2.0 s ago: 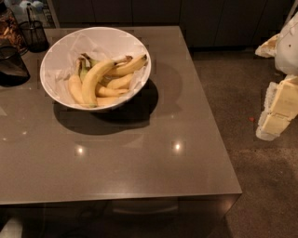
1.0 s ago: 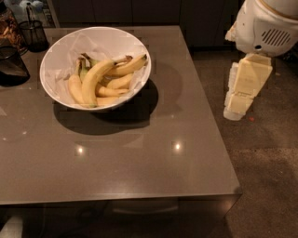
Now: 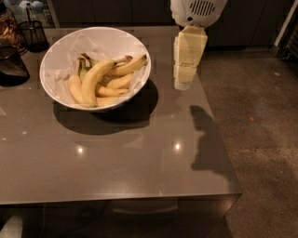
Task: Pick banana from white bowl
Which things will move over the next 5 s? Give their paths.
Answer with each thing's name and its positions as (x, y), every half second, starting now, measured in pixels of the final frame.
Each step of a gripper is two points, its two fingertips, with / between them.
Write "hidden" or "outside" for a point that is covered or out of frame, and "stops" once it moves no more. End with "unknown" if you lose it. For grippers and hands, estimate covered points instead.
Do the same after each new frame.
robot gripper: (182, 87)/(175, 19) (164, 84)/(153, 20) (146, 81)/(131, 21) (129, 78)/(110, 24) (121, 77)/(99, 30) (116, 75)/(95, 38) (112, 71)/(98, 52) (109, 69)/(97, 53) (107, 72)/(95, 57) (107, 76)/(94, 61) (107, 76)/(95, 61)

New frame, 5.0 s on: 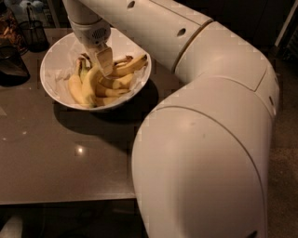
robot gripper: (107, 76)/(95, 61) (105, 75)/(94, 61) (106, 77)/(94, 64) (107, 79)/(95, 66) (105, 81)/(96, 69) (104, 82)/(97, 71) (104, 82)/(98, 72) (106, 76)/(99, 65) (108, 76)/(102, 64) (108, 77)/(103, 64) (110, 78)/(105, 65)

